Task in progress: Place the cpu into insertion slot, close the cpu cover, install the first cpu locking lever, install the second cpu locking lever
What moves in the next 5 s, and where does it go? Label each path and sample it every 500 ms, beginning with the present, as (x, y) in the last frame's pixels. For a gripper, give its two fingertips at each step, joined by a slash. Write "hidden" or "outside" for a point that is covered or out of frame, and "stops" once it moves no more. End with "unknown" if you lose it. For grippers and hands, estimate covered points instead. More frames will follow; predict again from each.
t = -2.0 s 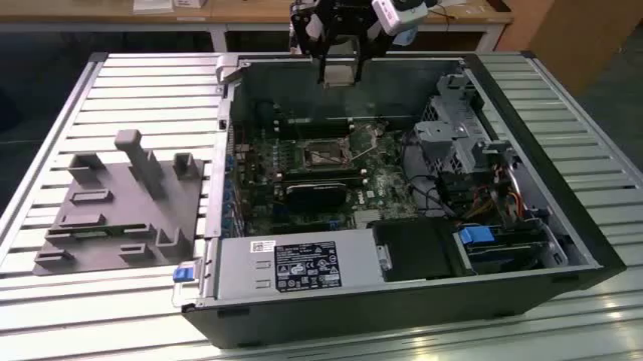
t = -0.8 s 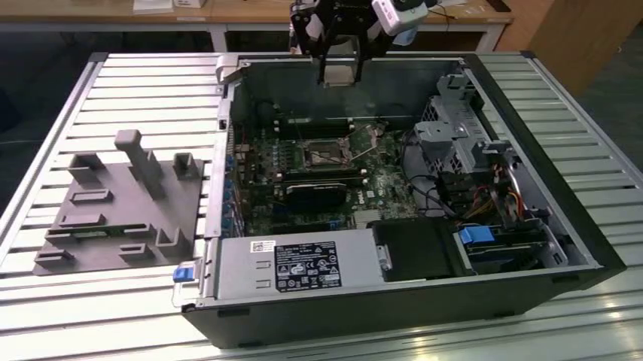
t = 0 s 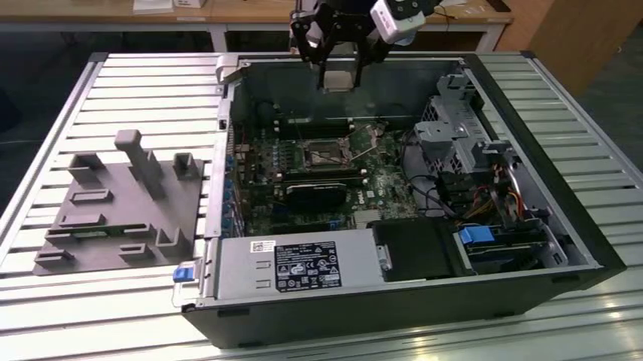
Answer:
silver square CPU: (339, 81) (338, 86) (338, 90) (338, 93) (338, 97) (338, 100) (339, 103) (338, 107) (338, 110) stops
gripper: (352, 92)/(323, 92) (351, 96)/(323, 96) (351, 100)/(323, 100) (352, 104)/(324, 102) (352, 108)/(325, 105) (353, 111)/(326, 107) (353, 115)/(326, 109) (353, 118)/(327, 111) (353, 122)/(328, 113) stops

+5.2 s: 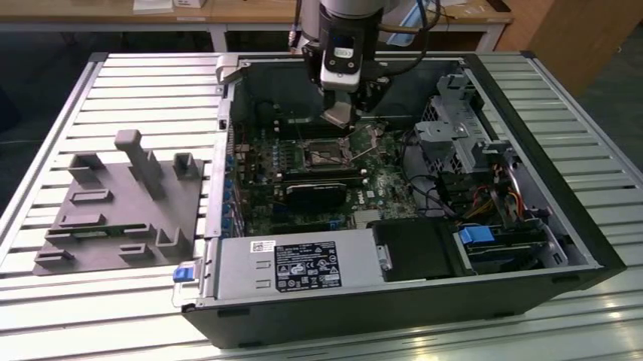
silver square CPU: (338, 115) (338, 118) (337, 120) (337, 122) (337, 124) (337, 126) (337, 128) (337, 130) (337, 132) stops
gripper: (353, 128)/(331, 115) (353, 130)/(332, 117) (352, 133)/(334, 119) (351, 136)/(335, 121) (350, 138)/(335, 122) (348, 141)/(335, 124) (347, 144)/(336, 126) (346, 147)/(337, 129) (345, 149)/(338, 131) stops

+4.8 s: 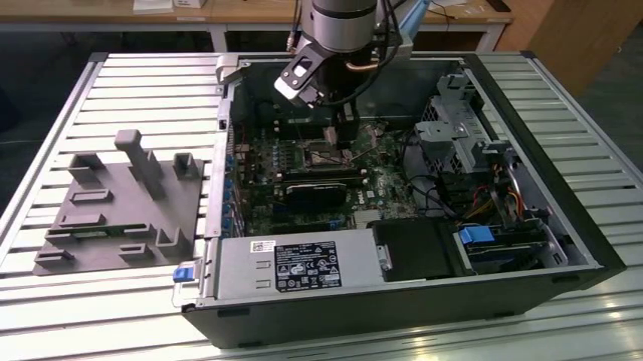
silver square CPU: (336, 135) (334, 137) (332, 139) (331, 141) (329, 143) (327, 145) (327, 146) stops
gripper: (343, 153)/(339, 134) (340, 154)/(336, 135) (337, 155)/(333, 136) (336, 156)/(332, 138) (334, 158)/(330, 140) (332, 160)/(329, 143) (331, 161)/(327, 144) (330, 162)/(327, 144) (329, 164)/(326, 146) stops

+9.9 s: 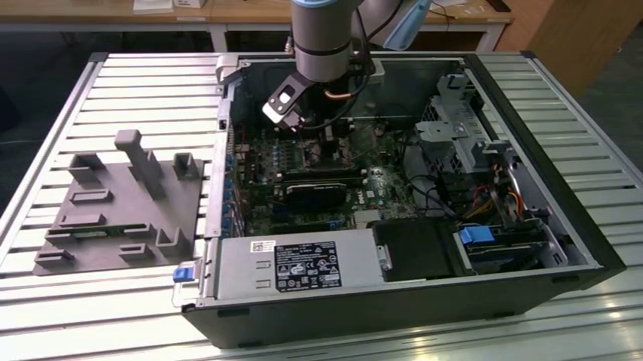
gripper: (327, 163)/(324, 147) (327, 160)/(325, 151) (326, 156)/(326, 155) (326, 156)/(326, 155) (327, 156)/(327, 155) (327, 156)/(327, 156) (327, 157)/(327, 156) (327, 156)/(327, 156) (327, 154)/(327, 154) (328, 149)/(328, 149) (328, 143)/(328, 142)

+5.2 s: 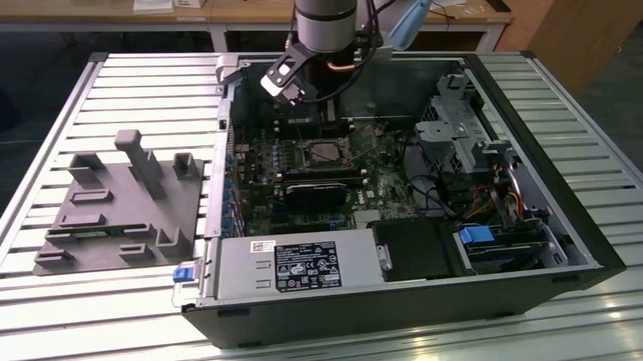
gripper: (329, 140)/(329, 140) (329, 137)/(329, 137) (329, 137)/(329, 137) (329, 137)/(329, 137) (329, 137)/(329, 137) (329, 135)/(329, 135) (329, 135)/(329, 135) (333, 135)/(333, 135) (338, 135)/(338, 134) (343, 134)/(343, 134) (348, 134)/(348, 134)

